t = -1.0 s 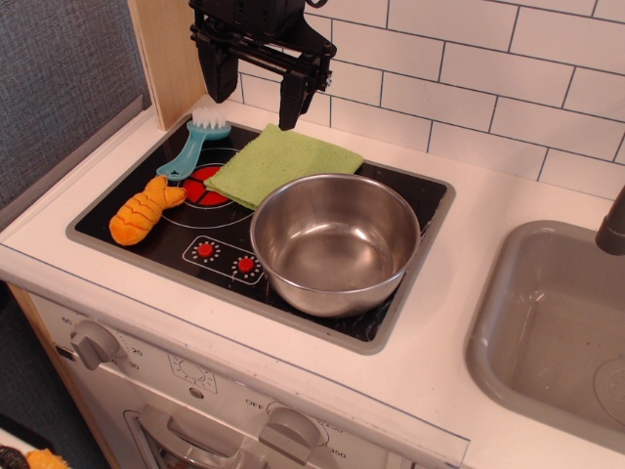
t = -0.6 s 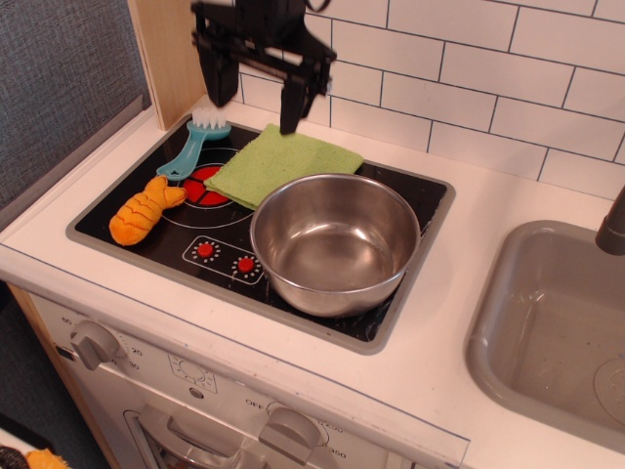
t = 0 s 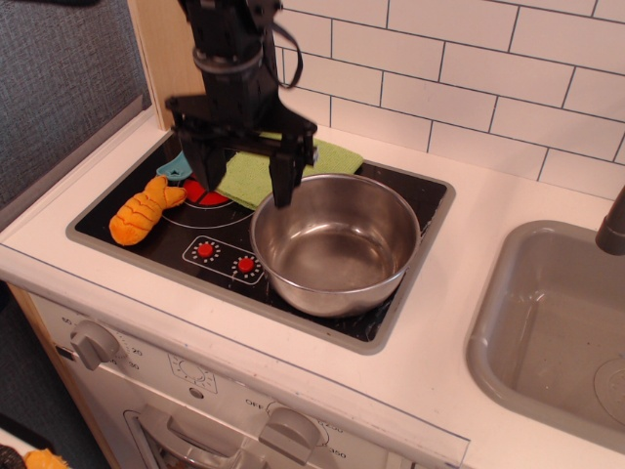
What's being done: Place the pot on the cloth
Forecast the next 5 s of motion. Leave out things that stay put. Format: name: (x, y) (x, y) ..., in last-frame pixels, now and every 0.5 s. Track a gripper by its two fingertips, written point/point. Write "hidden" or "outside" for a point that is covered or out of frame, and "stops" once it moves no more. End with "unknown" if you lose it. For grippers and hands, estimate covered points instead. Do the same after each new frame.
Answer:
stainless steel pot: (335, 245) (335, 245) (335, 247) (342, 246) (350, 185) (320, 166) (290, 147) (283, 150) stops
black robot gripper: (210, 191)/(282, 205) (221, 226)/(276, 242) (246, 244)/(263, 249) (255, 231)/(271, 236) (261, 161)/(276, 167) (237, 151)/(253, 156) (214, 142)/(229, 146) (201, 126)/(249, 138) (200, 105)/(263, 123) (200, 110)/(265, 132) (200, 110)/(265, 132)

